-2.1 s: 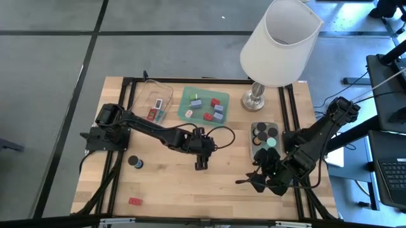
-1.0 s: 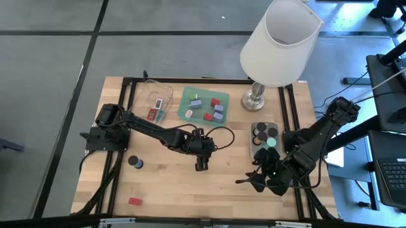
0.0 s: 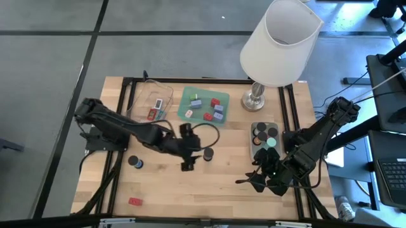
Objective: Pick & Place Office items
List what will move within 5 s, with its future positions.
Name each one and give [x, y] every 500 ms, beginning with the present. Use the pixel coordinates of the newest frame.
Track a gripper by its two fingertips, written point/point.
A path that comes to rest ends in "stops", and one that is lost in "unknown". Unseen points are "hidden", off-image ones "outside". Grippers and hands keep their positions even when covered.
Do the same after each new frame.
robot's left gripper: [200, 141]/[201, 155] [168, 128]/[173, 139] [166, 130]/[171, 141] [166, 130]/[168, 142] [165, 132]/[168, 143] [166, 132]/[168, 143] [166, 132]/[168, 143] [166, 132]/[168, 143] [166, 132]/[168, 143] [165, 135]/[167, 147] [165, 135]/[167, 147]
robot's right gripper: [246, 174]/[252, 164] [246, 175]/[253, 165] [238, 163]/[245, 154] [223, 152]/[230, 141] [205, 166]/[206, 151] [203, 160]/[205, 143] [203, 161]/[206, 146] [204, 159]/[207, 147] [205, 157]/[208, 149] [240, 149]/[245, 141] [260, 148]/[267, 143]

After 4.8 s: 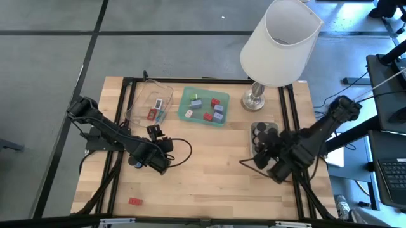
robot's left gripper: [165, 135]/[167, 147] [165, 135]/[167, 147] [165, 135]/[168, 146] [165, 135]/[168, 146] [167, 140]/[169, 152] [178, 142]/[182, 154] [181, 146]/[183, 159] [146, 164]/[144, 177] [141, 158]/[138, 171] [146, 154]/[143, 166] [150, 146]/[149, 158]
robot's right gripper: [256, 147]/[262, 141] [262, 151]/[269, 147] [266, 154]/[272, 150] [268, 156]/[275, 151] [269, 156]/[276, 151] [268, 158]/[278, 151] [265, 157]/[275, 148] [252, 152]/[260, 139] stops

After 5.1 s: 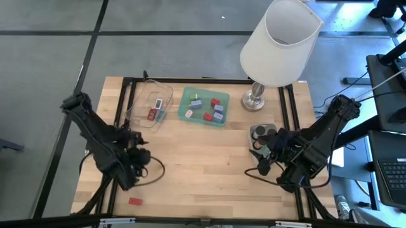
blue paint bottle with black cap: hidden hidden [136, 162] [136, 162] [136, 162] [136, 162] [136, 162] [136, 163] [136, 163] [156, 163] [190, 162]
robot's left gripper: [148, 143]/[149, 155] [148, 147]/[148, 159] [151, 152]/[152, 165] [151, 155]/[149, 168] [149, 155]/[146, 168] [142, 155]/[141, 168] [139, 155]/[138, 170] [136, 155]/[136, 170] [135, 157]/[135, 169] [145, 156]/[147, 165] [187, 152]/[188, 161]
robot's right gripper: [250, 150]/[258, 137] [248, 148]/[257, 135] [250, 158]/[257, 146] [251, 171]/[258, 159] [256, 178]/[262, 167] stops

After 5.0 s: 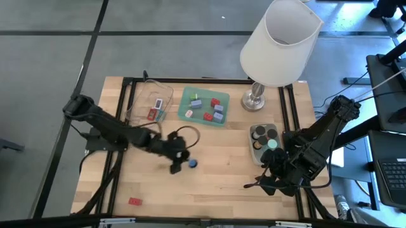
blue paint bottle with black cap: [190, 162] [207, 155] hidden [207, 154] [207, 154] [207, 154] [207, 154] [207, 154] [207, 154] hidden hidden
robot's left gripper: [187, 152]/[188, 161] [207, 147]/[208, 156] [208, 147]/[209, 156] [208, 146]/[209, 157] [196, 139]/[198, 150] [175, 141]/[178, 150] [170, 136]/[173, 145] stops
robot's right gripper: [256, 179]/[262, 167] [256, 179]/[262, 167] [256, 179]/[261, 168] [255, 179]/[261, 168] [251, 173]/[256, 161] [242, 159]/[249, 148] [234, 148]/[242, 139] [213, 152]/[220, 139] [206, 162]/[208, 147] [203, 160]/[206, 144] [202, 157]/[207, 142]

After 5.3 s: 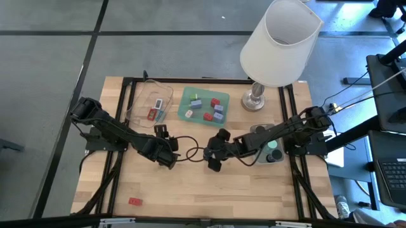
blue paint bottle with black cap: hidden hidden [213, 155] [245, 155] [254, 155] [262, 156] stops
robot's left gripper: [170, 137]/[171, 146] [170, 137]/[171, 146] [170, 137]/[171, 146] [170, 138]/[171, 147] [171, 138]/[172, 147] [171, 138]/[172, 147] [171, 138]/[172, 147] [174, 140]/[176, 149] [177, 141]/[179, 150] [168, 171]/[166, 181] [140, 194]/[137, 204]
robot's right gripper: [205, 157]/[210, 142] [204, 156]/[208, 146] [209, 156]/[212, 147] [242, 153]/[248, 146] [261, 150]/[268, 145] [260, 155]/[268, 149] [259, 154]/[268, 150] [260, 153]/[271, 149] [259, 156]/[273, 150] [252, 158]/[264, 149] [251, 157]/[263, 147]

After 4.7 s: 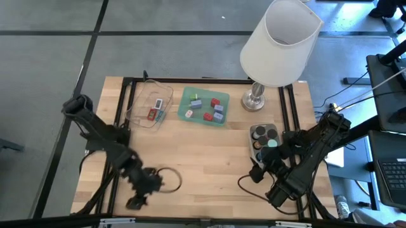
red toy brick: hidden hidden [135, 201] hidden hidden hidden hidden hidden [144, 188] [146, 187] [148, 186]
robot's left gripper: [153, 194]/[149, 203] [142, 193]/[139, 203] [141, 200]/[139, 211] [142, 201]/[139, 212] [133, 204]/[130, 215] [124, 203]/[120, 213] [127, 202]/[123, 212] [130, 197]/[126, 207] [147, 178]/[143, 187] [147, 187]/[146, 197] [148, 186]/[147, 196]
robot's right gripper: [251, 157]/[263, 148] [251, 158]/[263, 148] [249, 158]/[261, 148] [247, 162]/[258, 152] [246, 163]/[258, 153] [246, 163]/[258, 153] [246, 163]/[257, 153] [245, 163]/[257, 153] [245, 164]/[256, 153] [247, 165]/[258, 156] [244, 166]/[254, 157]

